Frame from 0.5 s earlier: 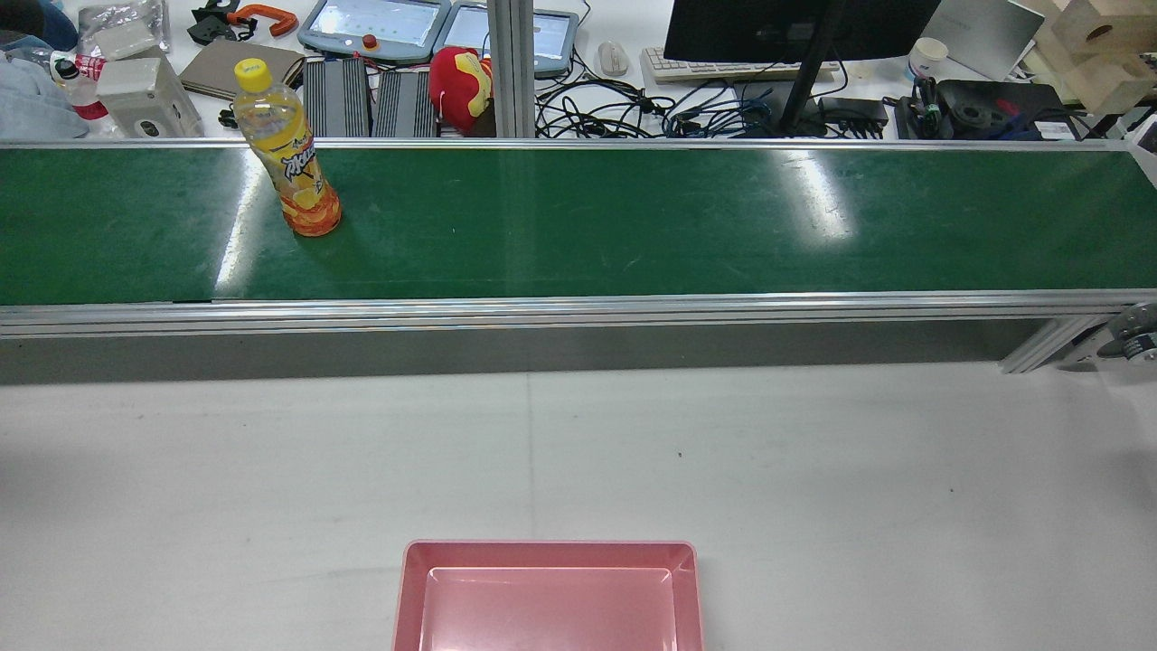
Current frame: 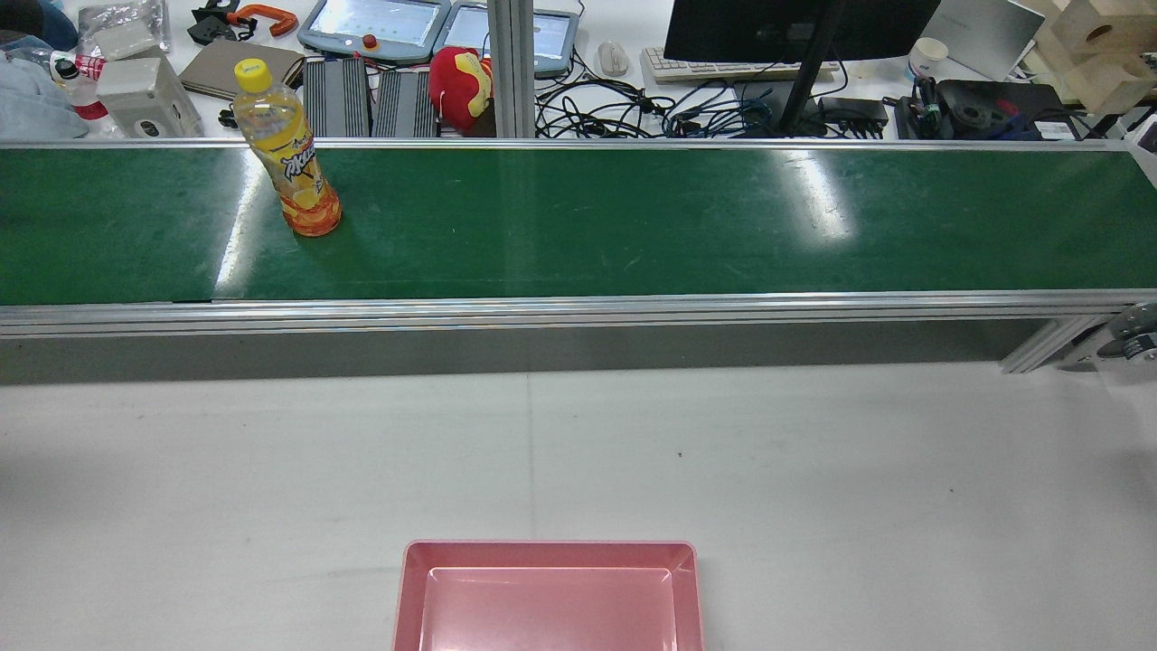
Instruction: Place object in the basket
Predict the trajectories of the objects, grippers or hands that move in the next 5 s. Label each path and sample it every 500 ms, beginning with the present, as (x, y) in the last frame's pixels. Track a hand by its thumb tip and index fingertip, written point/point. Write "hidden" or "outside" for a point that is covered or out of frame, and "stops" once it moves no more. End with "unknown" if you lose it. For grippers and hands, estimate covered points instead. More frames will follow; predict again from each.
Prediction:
yellow-capped iced tea bottle: (289, 154) (289, 154) (289, 154) (289, 154) (289, 154) (289, 154) (288, 154) (286, 157) (282, 159) (272, 159) (298, 183)
five-fingered robot hand: outside outside outside (169, 220)/(169, 55) (233, 229)/(236, 72) (279, 224)/(285, 85) (298, 209)/(312, 81) (309, 209)/(328, 91) (313, 205)/(335, 106) (291, 191)/(316, 136) (312, 212)/(344, 172)

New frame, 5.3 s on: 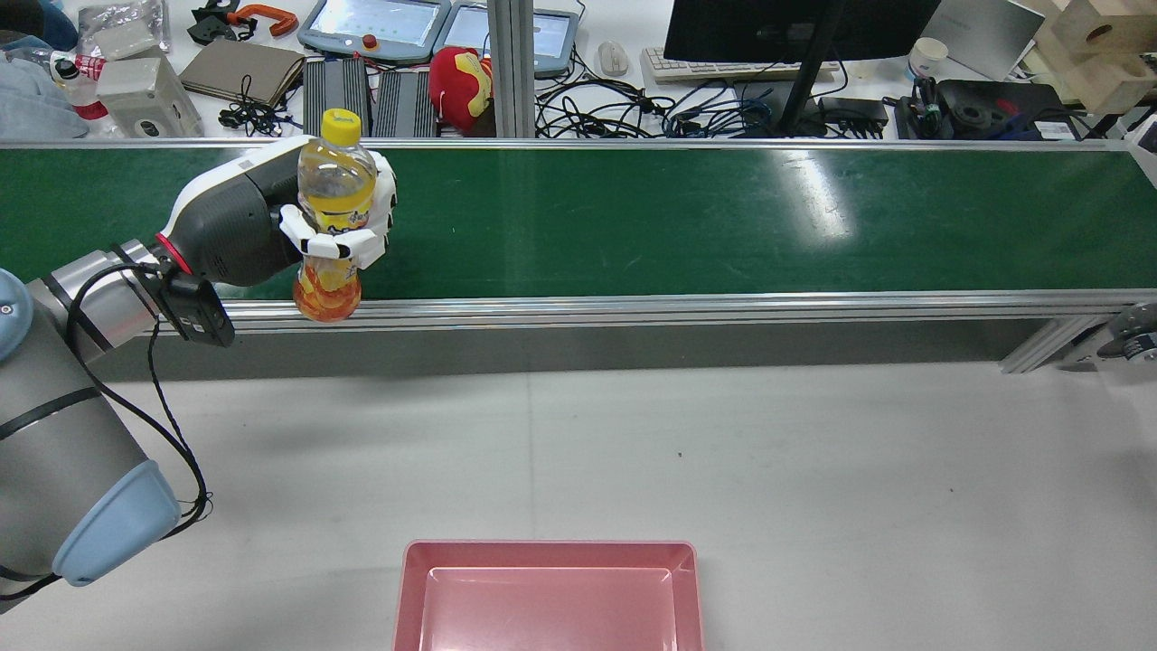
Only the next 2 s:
yellow-capped iced tea bottle: (334, 217) (462, 416) (520, 581) (505, 606) (506, 631)
five-fingered robot hand: (344, 250)/(383, 206) (465, 469)/(526, 394) (517, 637)/(584, 539) (484, 649)/(605, 522) (478, 649)/(606, 516)

